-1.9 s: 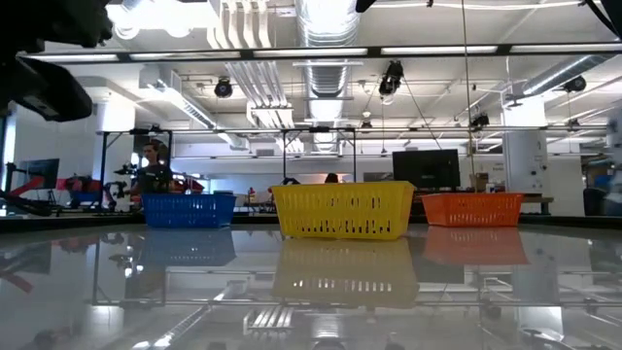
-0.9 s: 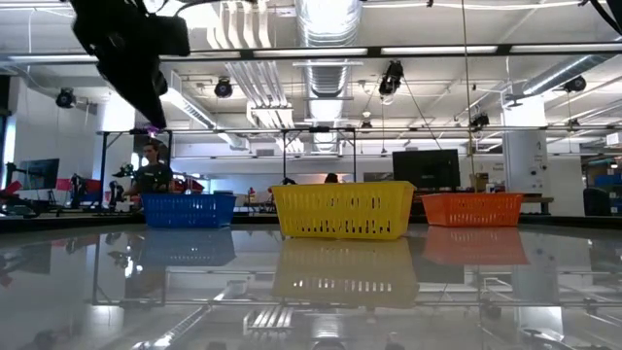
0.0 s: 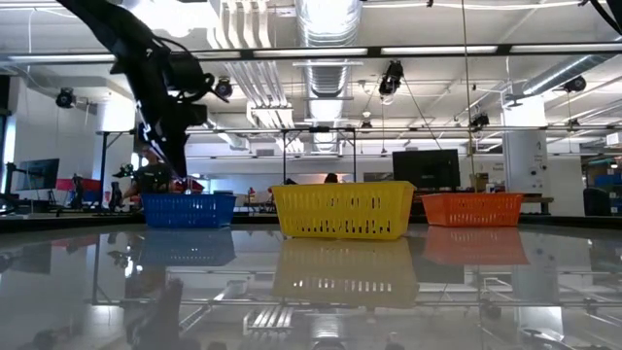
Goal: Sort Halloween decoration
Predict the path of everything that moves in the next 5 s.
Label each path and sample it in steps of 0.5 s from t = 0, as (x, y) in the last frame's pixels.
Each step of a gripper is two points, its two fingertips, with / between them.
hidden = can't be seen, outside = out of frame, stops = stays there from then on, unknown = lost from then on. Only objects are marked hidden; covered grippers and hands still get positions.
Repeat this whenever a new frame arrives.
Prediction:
robot's left gripper: (183, 175)/(183, 175) (184, 178)/(185, 178) (182, 166)/(184, 166) (207, 119)/(209, 118) (208, 111)/(210, 110) (208, 111)/(210, 110) (207, 110)/(209, 109) (200, 114)/(203, 112) stops
robot's right gripper: outside/(364, 0) outside/(365, 1) outside/(386, 4) (474, 44)/(492, 47) outside outside outside outside outside stops

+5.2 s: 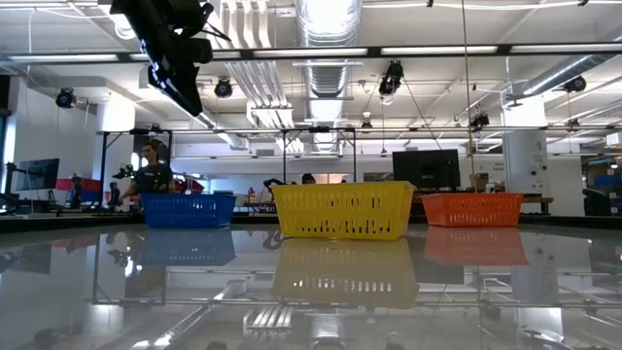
robot's left gripper: (196, 115)/(200, 112) (196, 115)/(199, 112) (196, 115)/(199, 112) (192, 117)/(195, 114) (188, 118)/(191, 115) (189, 118)/(192, 115) (188, 118)/(191, 115) (188, 118)/(191, 115) (188, 118)/(191, 115) (189, 118)/(192, 115) (183, 118)/(185, 116)

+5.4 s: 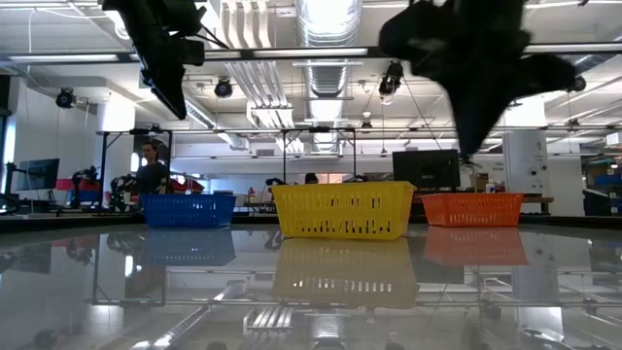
black toy spider: (467, 161) (372, 163) hidden hidden hidden hidden hidden hidden hidden hidden hidden
robot's left gripper: (182, 118)/(184, 116) (183, 118)/(183, 116) (184, 118)/(185, 115) (180, 119)/(182, 115) (163, 116)/(161, 103) (119, 124)/(119, 109) (69, 124)/(74, 108) outside outside outside outside
robot's right gripper: (477, 153)/(478, 153) (375, 157)/(376, 157) (366, 155)/(367, 155) (354, 144)/(369, 152) (369, 124)/(382, 127) (388, 132)/(396, 132) (395, 140)/(400, 141) (397, 142)/(401, 143) stops

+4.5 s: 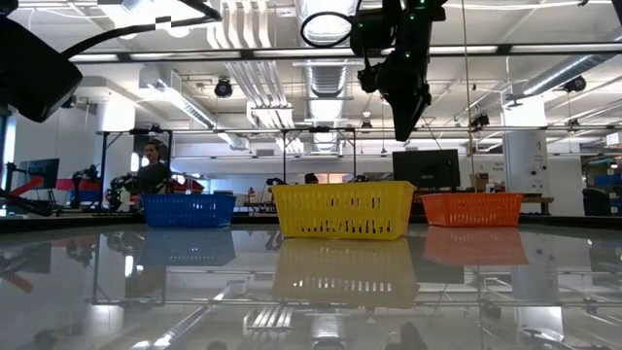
purple toy spider: hidden hidden hidden hidden hidden hidden (104, 147) (168, 168) hidden hidden hidden
robot's left gripper: outside outside outside outside outside outside (112, 150)/(112, 150) (174, 167)/(174, 167) (185, 172)/(185, 172) stops
robot's right gripper: (400, 142)/(403, 143) (400, 142)/(403, 143) (400, 142)/(403, 143) (400, 142)/(403, 143) (400, 142)/(403, 143) (401, 142)/(402, 143) (401, 142)/(403, 143) (400, 142)/(403, 143) (398, 142)/(405, 143) (394, 138)/(402, 140) (410, 130)/(421, 132)

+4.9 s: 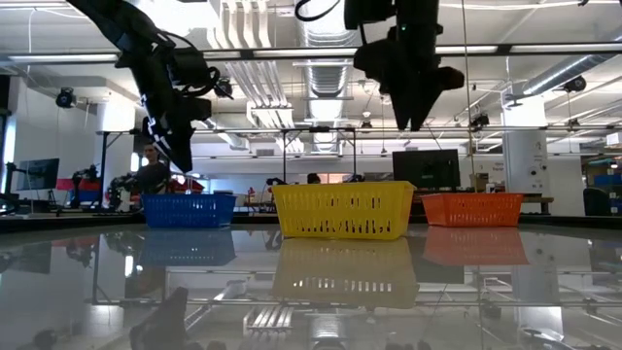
purple toy spider: hidden hidden hidden hidden hidden hidden hidden hidden hidden (559, 188) (478, 176)
robot's right gripper: (402, 131)/(412, 133) (469, 112)/(486, 112) (548, 86)/(575, 84) outside outside outside outside outside outside outside (479, 175)/(479, 175)

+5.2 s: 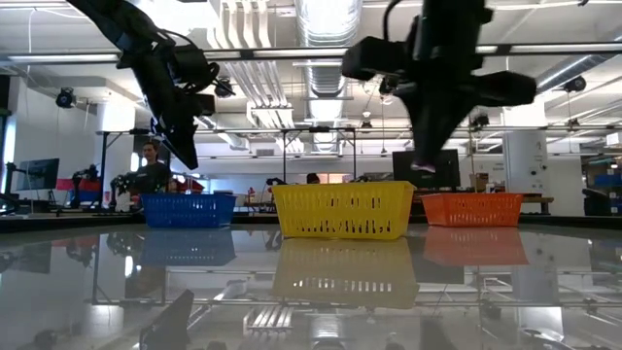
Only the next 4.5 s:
purple toy spider: (424, 168) (343, 156) (308, 146) (286, 139) (260, 148) (227, 154) (216, 160) hidden hidden hidden
robot's left gripper: (193, 168)/(195, 167) (194, 168)/(196, 167) (194, 168)/(195, 167) (186, 166)/(189, 166) (175, 157)/(177, 158) (166, 150)/(168, 151) (159, 151)/(162, 152) (157, 152)/(159, 153) (150, 155)/(153, 155) (139, 152)/(141, 151)
robot's right gripper: (430, 167)/(431, 167) (344, 155)/(344, 155) (305, 144)/(305, 144) (286, 134)/(286, 134) (260, 147)/(260, 147) (226, 156)/(226, 156) (215, 158)/(216, 158) (213, 155)/(218, 162) (237, 150)/(245, 157) (304, 158)/(310, 161)

